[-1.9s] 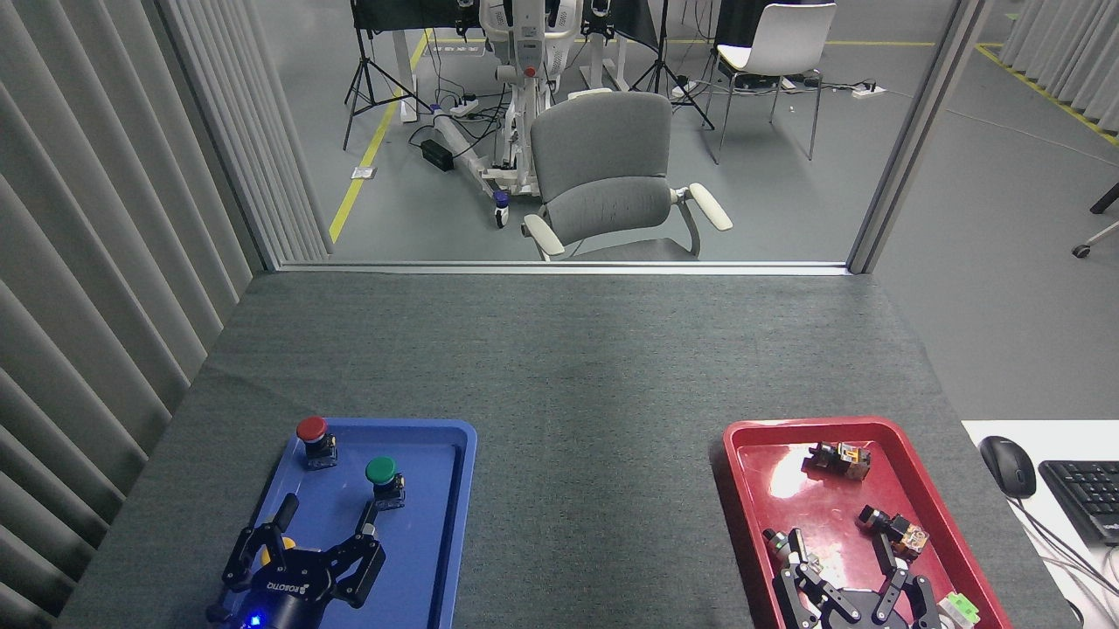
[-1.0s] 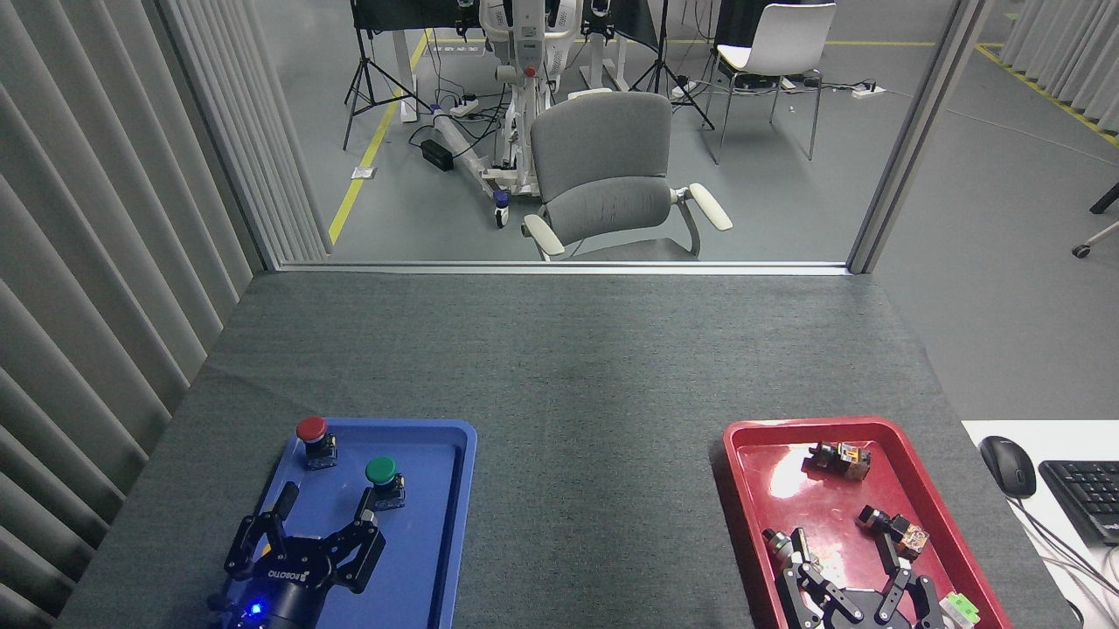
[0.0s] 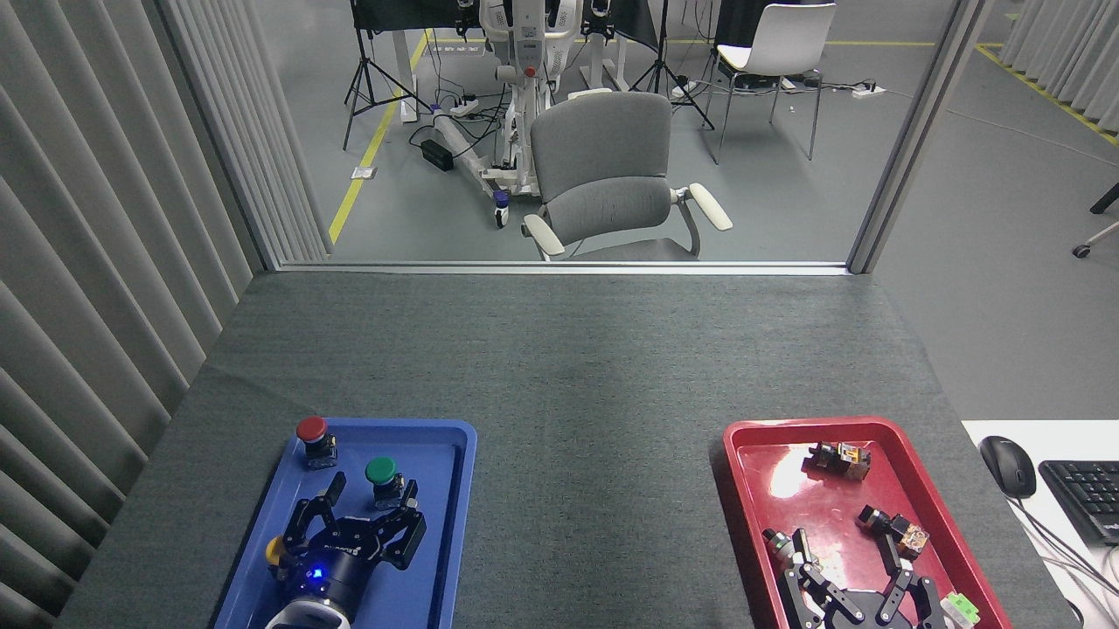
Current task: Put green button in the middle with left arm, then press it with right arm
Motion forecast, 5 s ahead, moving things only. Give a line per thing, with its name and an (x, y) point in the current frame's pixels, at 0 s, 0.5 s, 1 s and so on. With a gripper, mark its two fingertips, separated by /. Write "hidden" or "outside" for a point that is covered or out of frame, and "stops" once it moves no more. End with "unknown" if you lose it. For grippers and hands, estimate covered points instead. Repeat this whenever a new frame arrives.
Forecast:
green push button: (385, 482) (385, 482) (385, 482) (385, 482) (385, 479) (385, 479) (385, 476) (386, 465) (538, 494) (590, 512) (590, 520)
robot's left gripper: (343, 480)/(409, 485) (339, 466)/(406, 472) (368, 483)/(435, 488) (378, 490)/(443, 490) (365, 480)/(430, 476) (355, 474)/(413, 469) (373, 469)/(400, 467) (379, 454)/(398, 454) (542, 480)/(559, 489) (593, 499)/(611, 508) (563, 501)/(623, 534)

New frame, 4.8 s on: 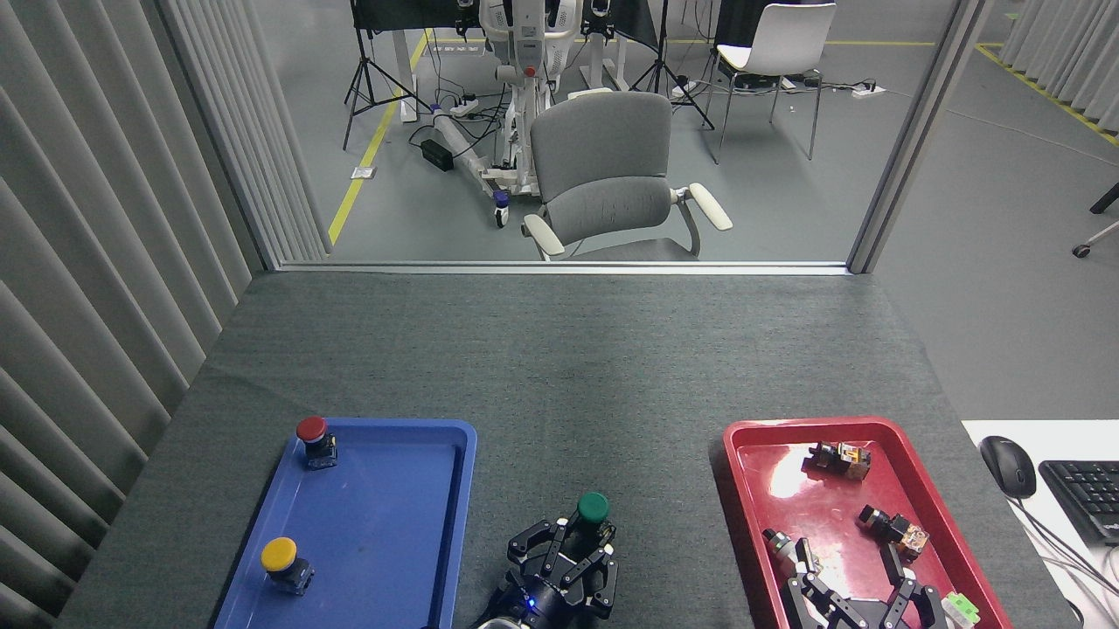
robot's left gripper: (568, 501)/(622, 530) (539, 487)/(600, 520) (363, 494)/(429, 512) (275, 502)/(344, 511) (250, 509)/(320, 514) (248, 505)/(317, 511) (251, 507)/(320, 510) (257, 498)/(325, 502) stops
robot's right gripper: (884, 542)/(805, 539) (884, 542)/(805, 538) (876, 539)/(798, 536) (842, 510)/(767, 511) (785, 493)/(718, 498) (683, 463)/(640, 472) (601, 472)/(601, 472) (587, 485)/(587, 485) (591, 492)/(591, 492) (592, 497)/(592, 497) (599, 496)/(589, 499)

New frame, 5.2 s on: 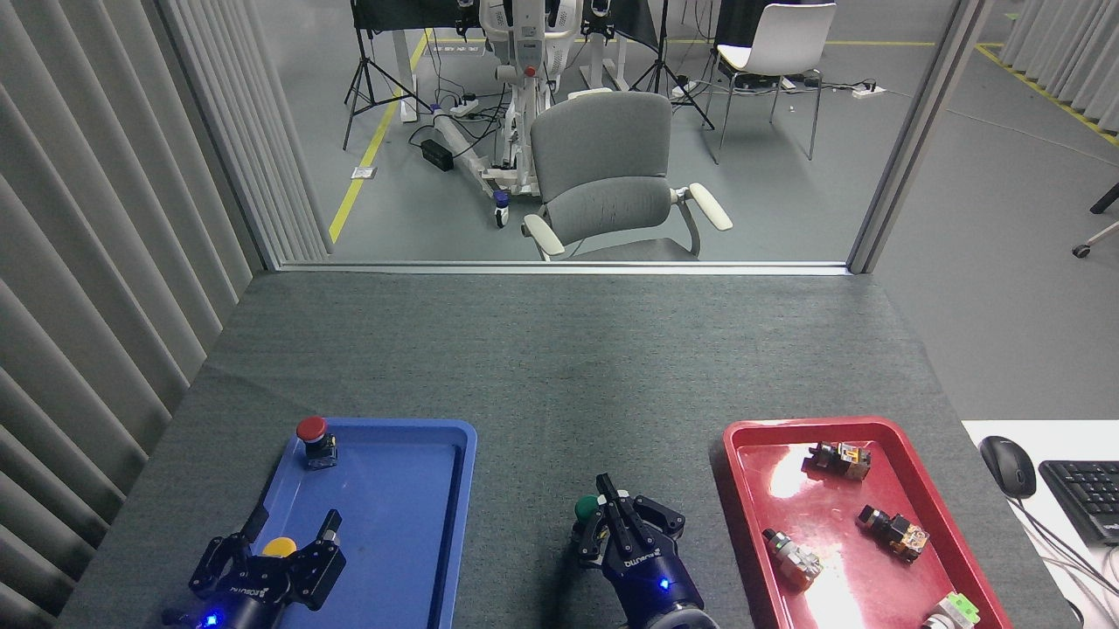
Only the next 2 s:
robot's left gripper: (265, 502)/(331, 505) (264, 501)/(331, 505) (258, 498)/(326, 502) (227, 482)/(298, 485) (225, 476)/(297, 478)
robot's right gripper: (606, 477)/(596, 480) (638, 460)/(627, 462) (777, 506)/(713, 511) (796, 518)/(725, 522) (822, 521)/(748, 520)

